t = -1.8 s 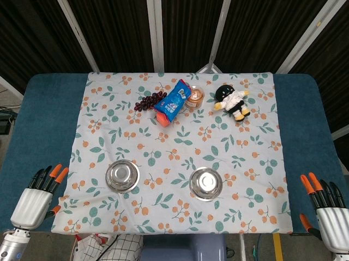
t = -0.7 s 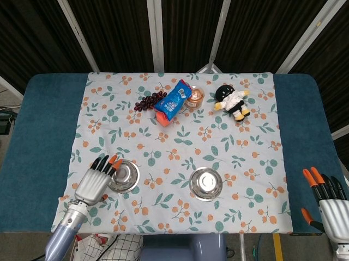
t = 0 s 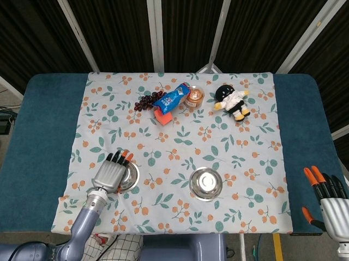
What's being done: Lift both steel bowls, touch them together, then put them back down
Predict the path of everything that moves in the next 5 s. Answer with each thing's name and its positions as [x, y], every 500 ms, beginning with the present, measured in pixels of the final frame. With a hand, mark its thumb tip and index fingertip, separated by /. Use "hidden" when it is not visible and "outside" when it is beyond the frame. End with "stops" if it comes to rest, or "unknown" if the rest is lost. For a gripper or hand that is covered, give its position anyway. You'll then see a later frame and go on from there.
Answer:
steel bowl: [122, 176] [122, 176] [127, 173] [128, 169] [118, 163] [114, 161] [110, 158] [100, 154] [103, 156] [100, 154] [109, 153]
left robot hand: [120, 190]/[132, 155] [119, 192]/[131, 160] [123, 189]/[136, 157] [122, 185]/[136, 152] [112, 180]/[125, 145] [110, 177]/[122, 143] [106, 174]/[117, 140] [97, 171]/[106, 135] [99, 172]/[109, 138] [97, 171]/[106, 135] [107, 170]/[115, 134]
right robot hand: [304, 208]/[305, 169] [304, 208]/[305, 169] [289, 210]/[285, 172] [269, 212]/[259, 175] [243, 208]/[229, 175] [228, 204]/[213, 171] [215, 204]/[199, 172] [213, 200]/[197, 166] [214, 201]/[197, 167] [209, 200]/[195, 168] [208, 193]/[200, 159]

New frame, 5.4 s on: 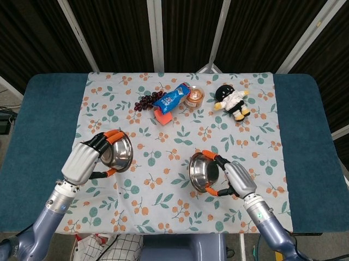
steel bowl: [117, 152] [134, 156] [149, 162] [157, 165] [153, 167] [158, 169] [164, 173] [147, 178] [130, 180] [122, 181] [122, 183]
steel bowl: [203, 172] [194, 166] [178, 175] [171, 180] [178, 174] [176, 177] [175, 179] [197, 165] [210, 168] [204, 185] [198, 187]
left robot hand: [115, 170]/[123, 134] [131, 174]/[141, 140] [145, 181]/[156, 146] [152, 183]/[163, 149] [150, 185]/[162, 152] [154, 187]/[165, 154] [158, 191]/[170, 157] [141, 195]/[155, 162] [125, 195]/[140, 163] [117, 196]/[134, 163] [116, 198]/[133, 163]
right robot hand: [207, 188]/[203, 152] [195, 183]/[192, 147] [179, 191]/[175, 156] [173, 196]/[174, 162] [181, 190]/[184, 158] [179, 193]/[181, 160] [176, 195]/[179, 162] [199, 182]/[199, 148] [215, 183]/[206, 151] [213, 198]/[197, 170] [208, 200]/[193, 172]

